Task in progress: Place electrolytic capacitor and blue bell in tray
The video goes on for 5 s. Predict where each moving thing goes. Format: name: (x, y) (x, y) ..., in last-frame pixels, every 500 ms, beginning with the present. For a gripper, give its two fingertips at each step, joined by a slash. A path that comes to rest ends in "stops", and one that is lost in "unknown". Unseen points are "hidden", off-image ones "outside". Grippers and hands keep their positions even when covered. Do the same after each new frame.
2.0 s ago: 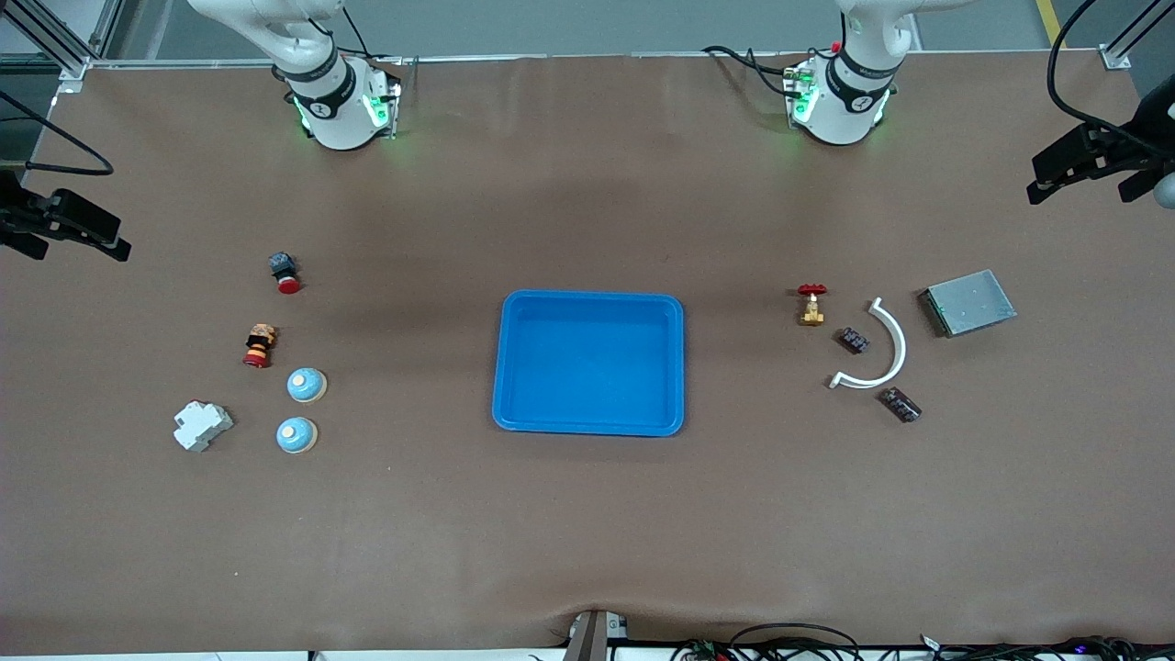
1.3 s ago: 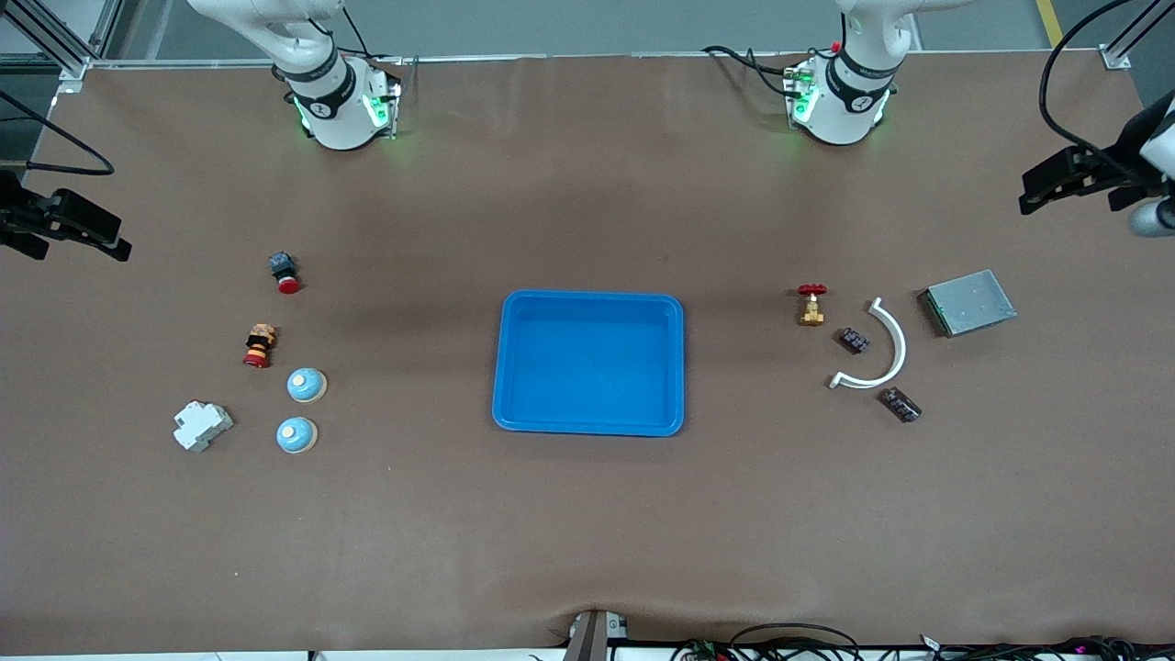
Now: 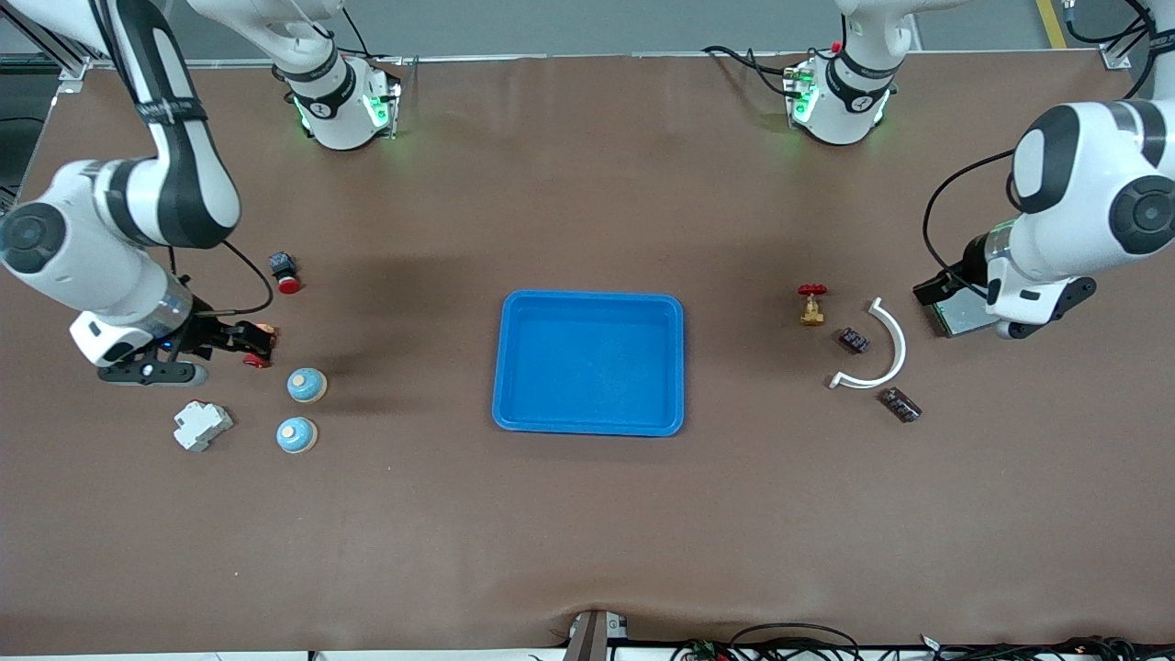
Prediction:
blue bell: (307, 384) (307, 384) (307, 384) (307, 384) (307, 384) (343, 366) (439, 331) (501, 320) (528, 330) (538, 336) (538, 338)
small black capacitor: (854, 340) (854, 340) (854, 340) (854, 340) (854, 340) (848, 341) (819, 345) (745, 340) (680, 342) (651, 343) (650, 343)
robot's left gripper: (920, 291)/(966, 261) (888, 323)/(921, 285) (859, 343)/(885, 307) (850, 345)/(869, 319) (851, 345)/(861, 331) (852, 353)/(861, 339) (813, 352)/(821, 336) (738, 344)/(743, 326) (659, 350)/(662, 332) (649, 353)/(651, 336) (668, 388)/(670, 340)
robot's right gripper: (210, 355)/(265, 355) (251, 374)/(300, 374) (283, 383)/(329, 382) (286, 386)/(331, 385) (293, 389)/(325, 388) (325, 366)/(359, 368) (431, 326)/(464, 335) (491, 314)/(523, 327) (528, 326)/(558, 339) stops

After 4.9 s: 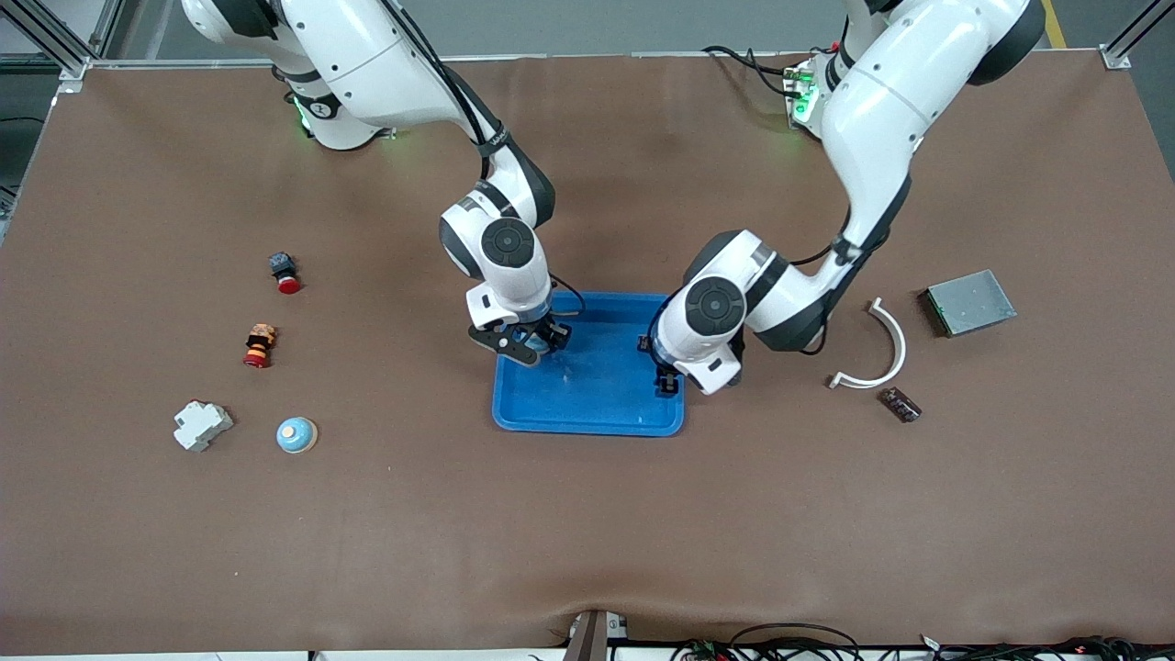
blue bell: (296, 435) (296, 435) (296, 435) hidden (296, 435) (296, 435) (296, 435) (296, 435) (308, 434) (328, 432) (349, 429)
long black capacitor: (900, 404) (900, 404) (900, 404) (900, 404) (897, 404) (888, 404) hidden hidden hidden hidden (648, 380)
robot's left gripper: (658, 381)/(661, 338) (776, 399)/(785, 345) (897, 416)/(920, 373) (887, 424)/(907, 393) (891, 413)/(901, 398) (890, 416)/(899, 403) (816, 409)/(825, 395) (712, 386)/(721, 373) (667, 381)/(675, 368) (642, 388)/(649, 375) (639, 394)/(652, 372)
robot's right gripper: (524, 332)/(553, 345) (520, 327)/(562, 346) (501, 336)/(549, 352) (358, 413)/(412, 420) (270, 439)/(324, 437) (251, 441)/(303, 437) (264, 440)/(314, 437) (273, 438)/(321, 435) (278, 438)/(318, 436) (284, 440)/(317, 438) (335, 429)/(367, 430)

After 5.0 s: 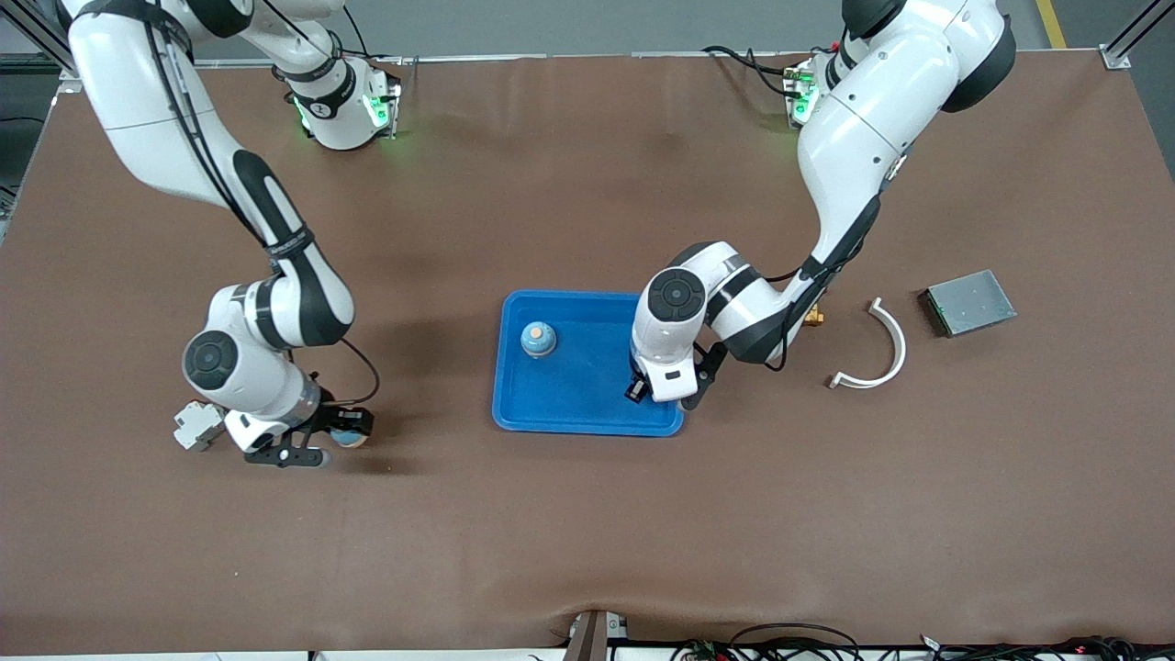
blue bell: (347, 430) (450, 403) (484, 395) (505, 392) (523, 388) (530, 385) stops
robot's left gripper: (639, 393)/(652, 372) (684, 443)/(709, 398) (820, 411)/(860, 367) (958, 365)/(1016, 333) (1019, 321)/(1091, 297) (1045, 277)/(1126, 254) (1075, 228)/(1167, 210) (1065, 211)/(1152, 195) (1055, 216)/(1141, 203) stops
robot's right gripper: (333, 429)/(366, 430) (438, 398)/(470, 407) (486, 375)/(516, 390) (496, 372)/(525, 388) (514, 380)/(542, 398) (519, 378)/(546, 395) (525, 366)/(565, 390) (532, 341)/(576, 364) (407, 383)/(461, 396) (247, 419)/(306, 415) (142, 395)/(208, 384)

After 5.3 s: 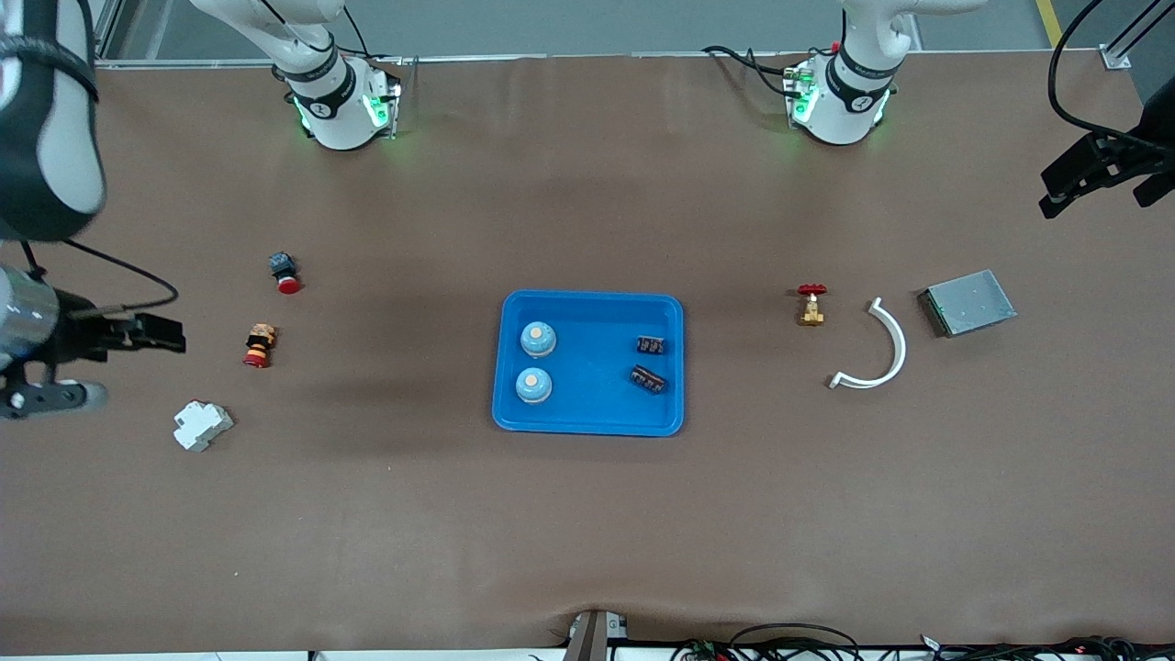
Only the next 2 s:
robot's left gripper: (1046, 213)/(1133, 202) (1046, 211)/(1134, 201) (1017, 197)/(1102, 193) (1017, 194)/(1101, 191) (1010, 185)/(1094, 182)
robot's right gripper: (112, 357)/(183, 348) (68, 305)/(143, 304) (63, 267)/(140, 268) (63, 254)/(137, 257) (46, 264)/(120, 267)

